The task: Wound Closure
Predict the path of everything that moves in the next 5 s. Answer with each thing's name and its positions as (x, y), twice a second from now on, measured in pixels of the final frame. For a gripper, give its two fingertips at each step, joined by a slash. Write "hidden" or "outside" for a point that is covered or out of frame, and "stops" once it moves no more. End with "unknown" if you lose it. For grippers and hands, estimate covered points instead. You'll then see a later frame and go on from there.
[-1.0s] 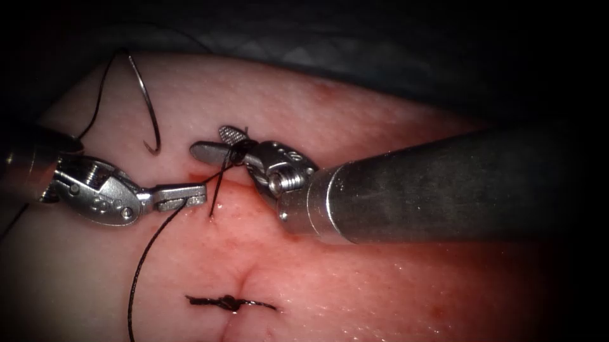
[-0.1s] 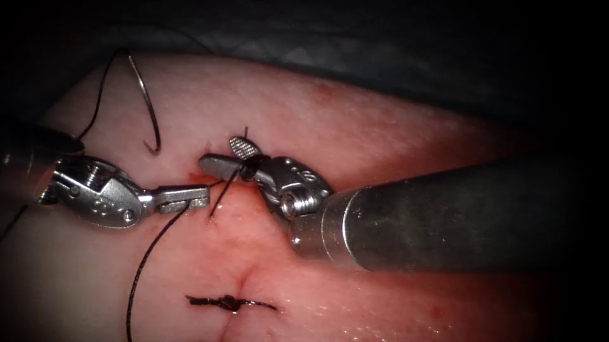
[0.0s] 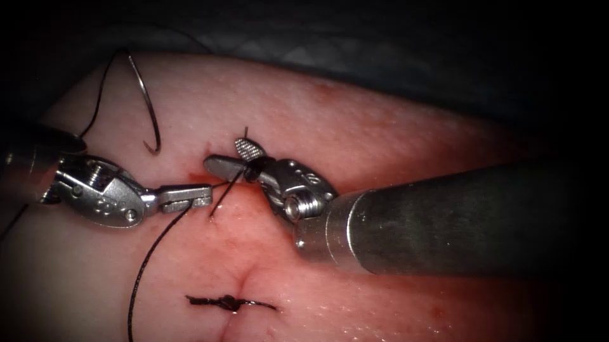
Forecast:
black suture thread: (183, 211) (196, 212) (202, 210) (203, 210) (203, 212) (202, 212) (201, 204) (198, 194) (197, 176) (197, 152) (202, 144)
left gripper: (211, 191)/(211, 201) (227, 186)/(227, 197) (234, 183)/(235, 194) (235, 183)/(236, 193) (234, 186)/(235, 196) (233, 187)/(233, 198) (229, 169)/(230, 179) (220, 137)/(221, 148) (226, 86)/(227, 97) (243, 23)/(243, 33) (258, 3)/(258, 11)
right gripper: (205, 162)/(237, 141) (217, 157)/(252, 139) (216, 146)/(251, 132) (214, 147)/(248, 133) (222, 139)/(244, 130) (236, 134)/(239, 129) (228, 147)/(233, 142) (217, 171)/(224, 165) (208, 200)/(215, 194) (199, 232)/(207, 225) (190, 244)/(198, 237)

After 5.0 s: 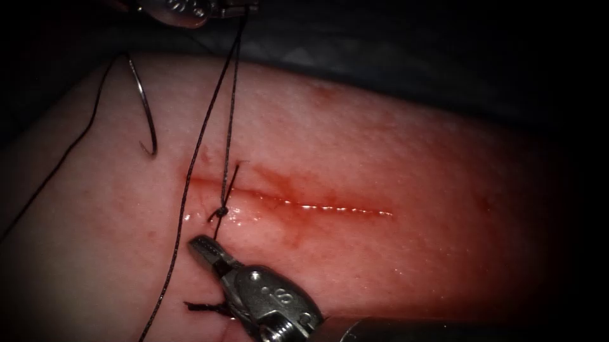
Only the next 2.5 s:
black suture thread: (202, 144) (208, 148) (210, 148) (227, 163) (236, 168) (238, 167)
left gripper: (258, 3)/(258, 11) (270, 0)/(269, 4) outside outside outside outside
right gripper: (190, 244)/(198, 237) (173, 223)/(182, 217) (168, 241)/(175, 235) (165, 254)/(173, 248) (140, 288)/(146, 282) (144, 288)/(151, 281)

